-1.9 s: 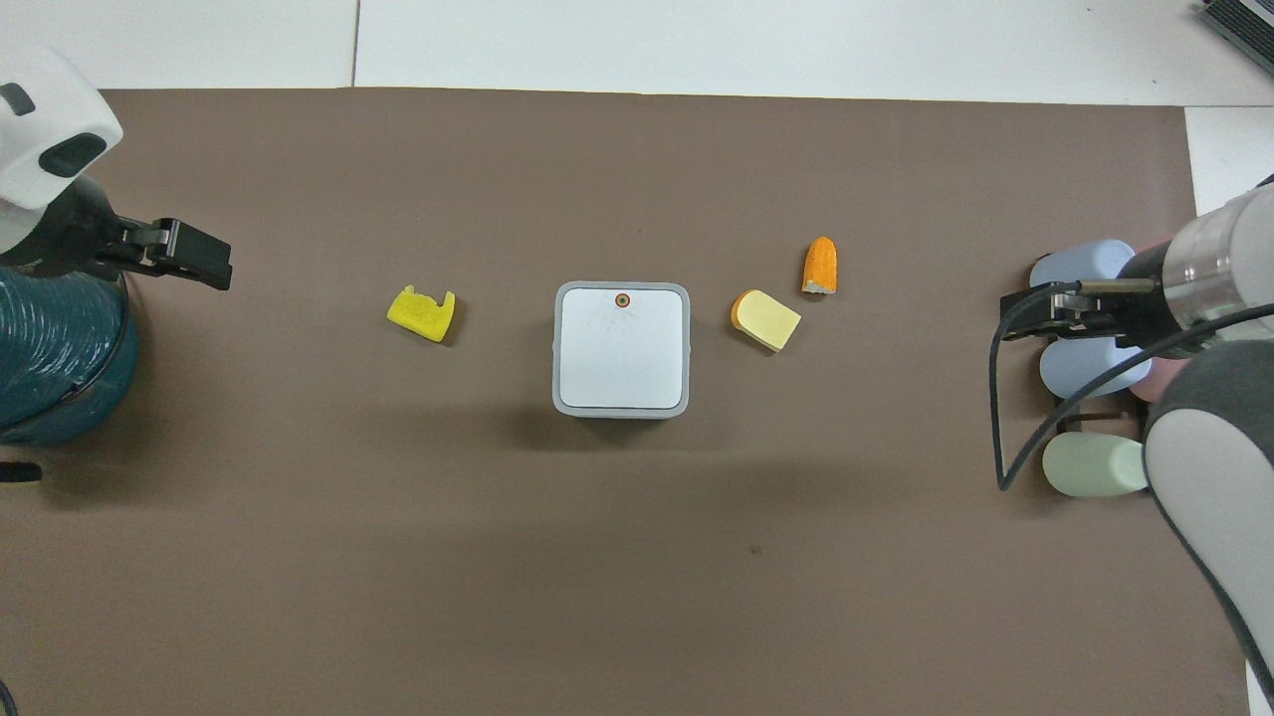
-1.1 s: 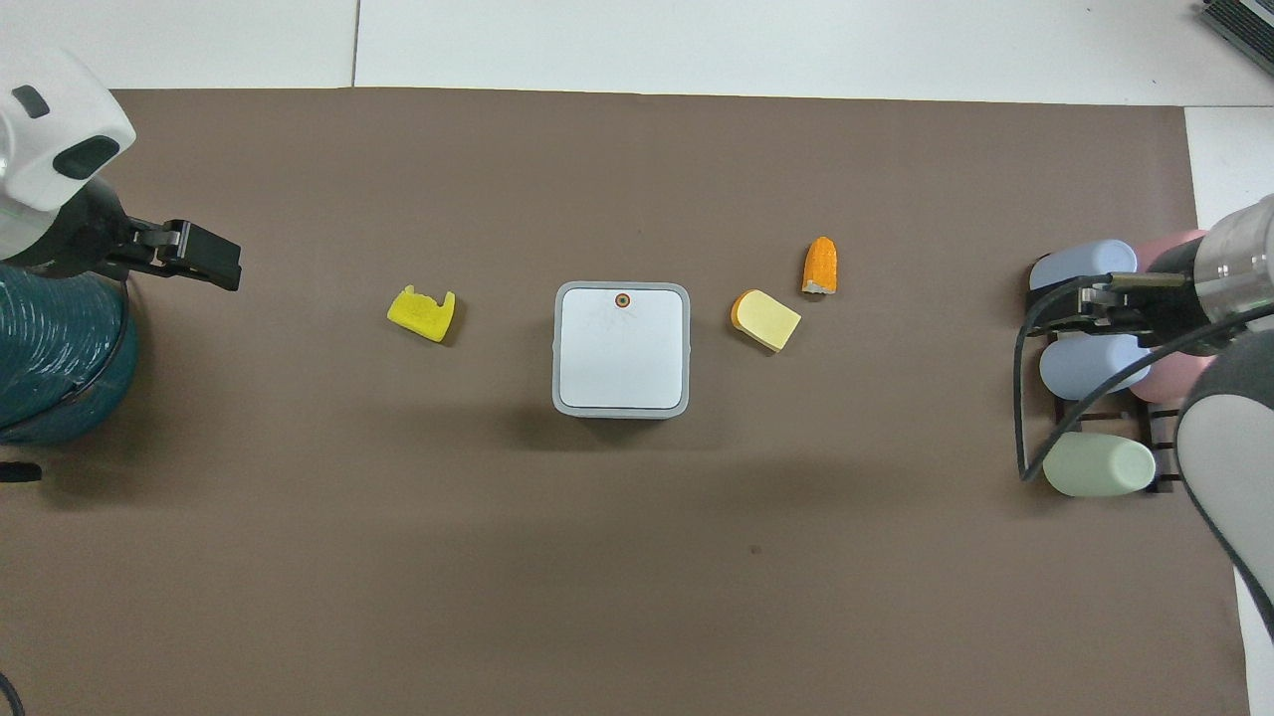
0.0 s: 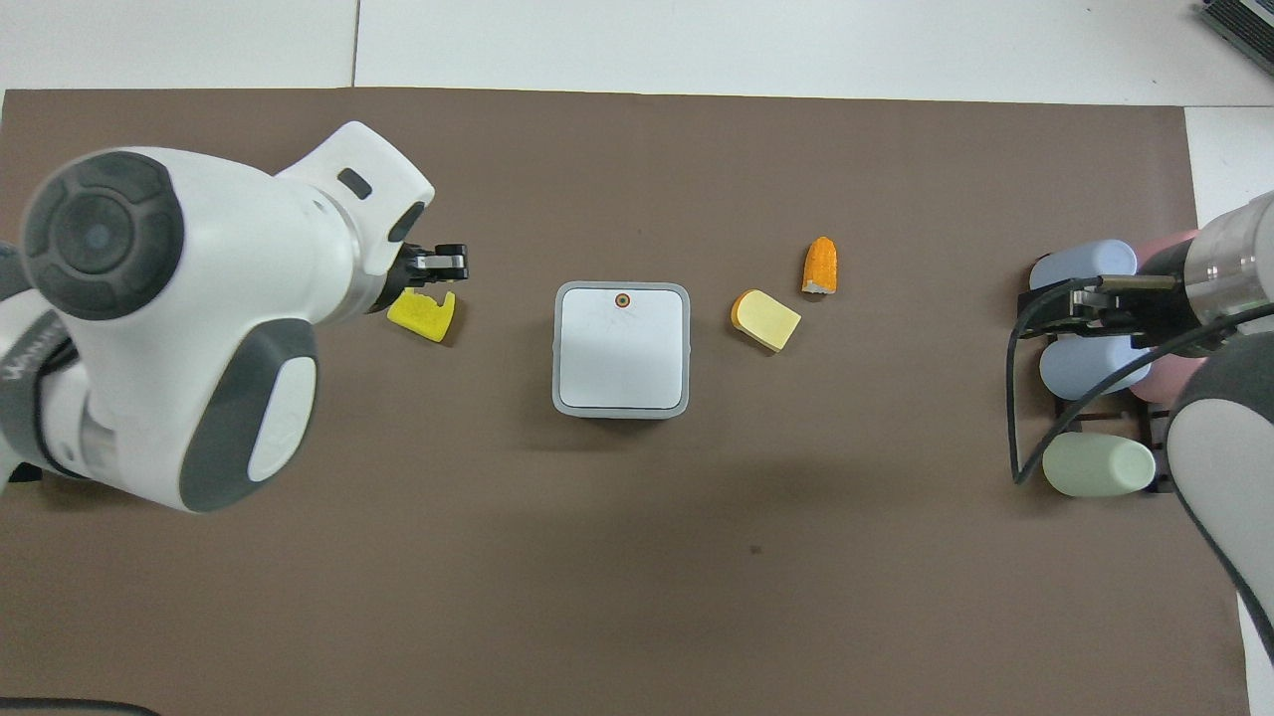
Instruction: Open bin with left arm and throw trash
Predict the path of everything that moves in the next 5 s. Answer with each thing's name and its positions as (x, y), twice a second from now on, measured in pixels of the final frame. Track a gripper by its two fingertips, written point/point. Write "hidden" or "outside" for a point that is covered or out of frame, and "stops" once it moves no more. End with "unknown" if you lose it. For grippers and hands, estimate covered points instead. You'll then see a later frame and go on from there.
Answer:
white bin lid: (621, 348) (621, 348) (621, 348) (621, 348) (621, 366) (621, 390) stops
orange food scrap: (820, 266) (820, 266) (820, 266) (820, 266) (822, 266) (827, 256) (796, 254) (705, 282) (663, 303) (639, 314) hidden
robot's left gripper: (465, 264)/(440, 266) (568, 267)/(552, 269) (606, 305)/(593, 306) (636, 316)/(622, 316) (624, 305)/(609, 306) (507, 235)/(470, 240) (460, 241)/(382, 247) (443, 276)/(370, 282) (454, 295)/(387, 300) (449, 306)/(398, 309) (427, 302)/(421, 302)
robot's right gripper: (1130, 333)/(1025, 325) (1034, 283)/(943, 279) (936, 260)/(862, 257) (895, 259)/(827, 257) (861, 271)/(798, 269) (847, 262)/(821, 261) (813, 261)/(783, 260) (721, 297)/(689, 295) (660, 328)/(629, 326) (673, 319)/(606, 313) (735, 282)/(654, 274)

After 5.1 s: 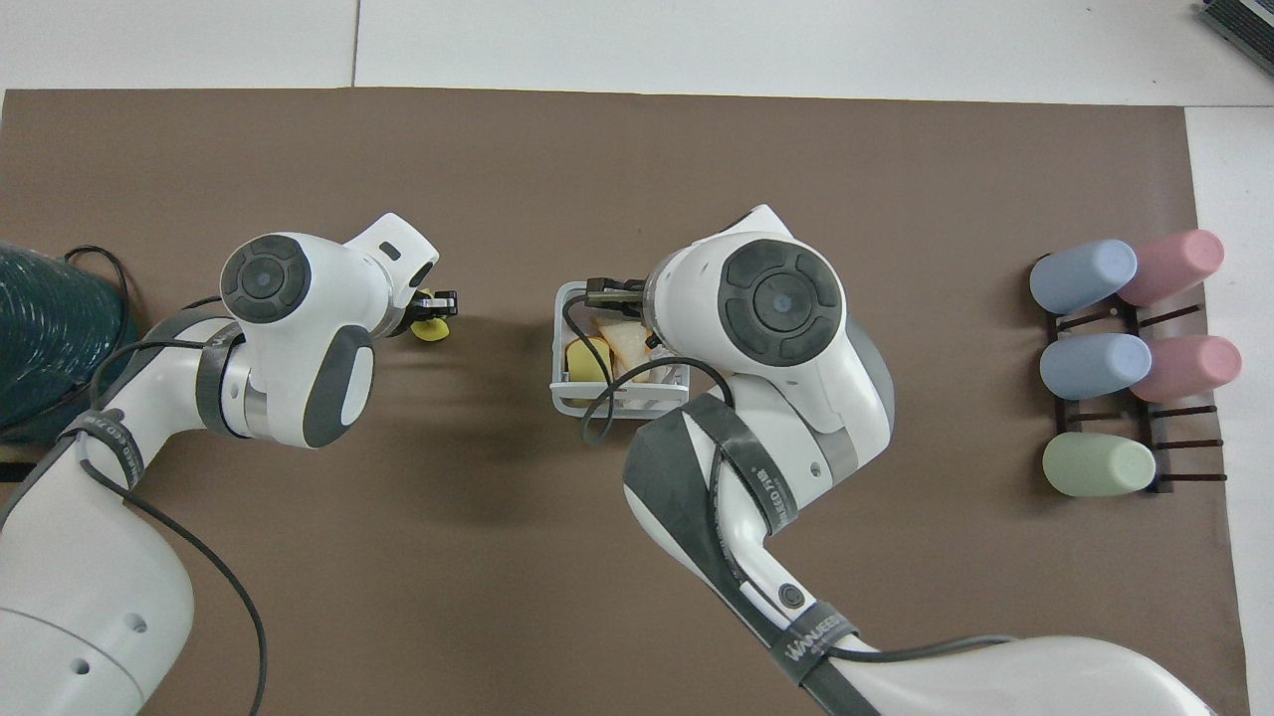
yellow notched food scrap: (428, 316) (484, 261) (593, 312) (615, 332) stops
pale yellow food chunk: hidden (764, 320) (764, 320) (764, 320) (763, 305) (761, 274) (687, 276) (622, 299) (616, 329) (617, 344) (617, 344)
robot's left gripper: (427, 290)/(421, 290) (480, 255)/(474, 256) (610, 310)/(594, 311) (644, 310)/(564, 320) (542, 258)/(458, 272) (350, 240)/(259, 237) (190, 252)/(81, 240) (192, 265)/(84, 254) (196, 267)/(89, 255) (186, 263)/(79, 253) (181, 265)/(73, 256)
robot's right gripper: (759, 270)/(678, 266) (806, 267)/(736, 292) (814, 284)/(759, 325) (800, 293)/(758, 341) (779, 304)/(762, 324) (772, 269)/(766, 273) (692, 279)/(685, 282) (634, 326)/(614, 334) (670, 318)/(598, 345) (829, 256)/(746, 274) (982, 263)/(887, 271)

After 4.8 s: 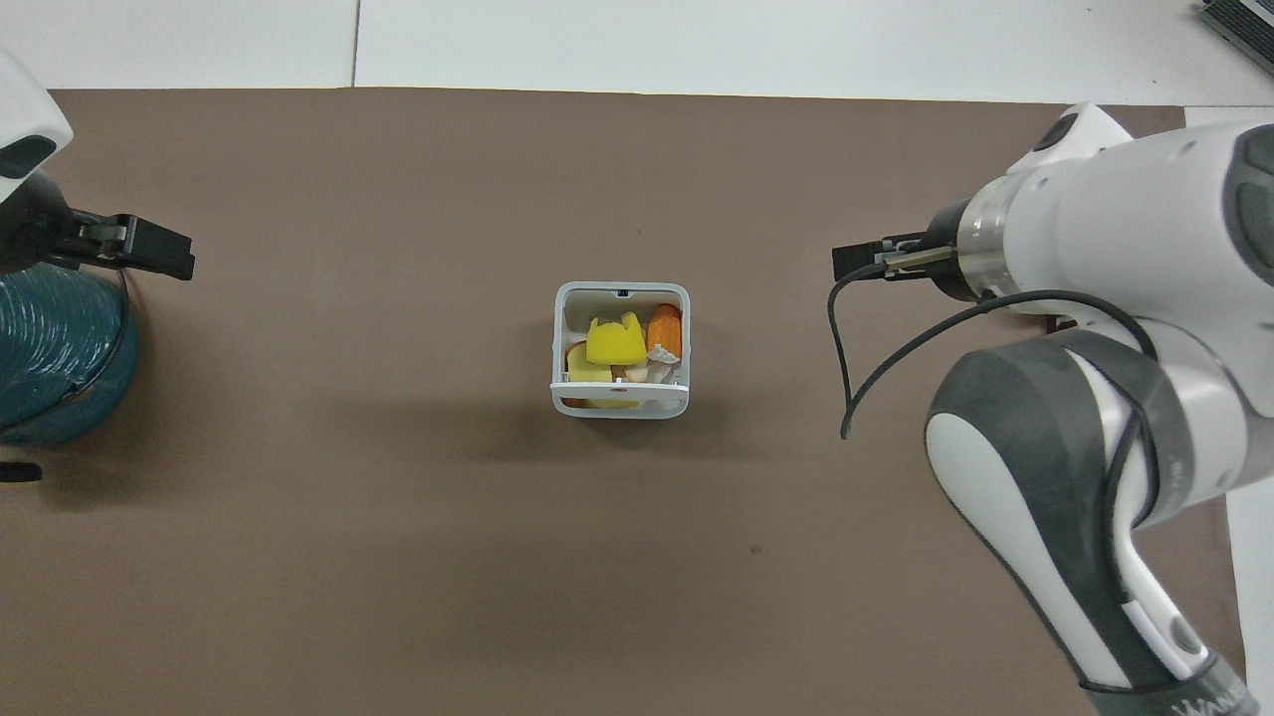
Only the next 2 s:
robot's right gripper: (935, 253)/(843, 264) (1061, 274)/(961, 275) (1158, 316)/(1051, 308) (1166, 328)/(1057, 322) (1148, 333)/(1039, 329)

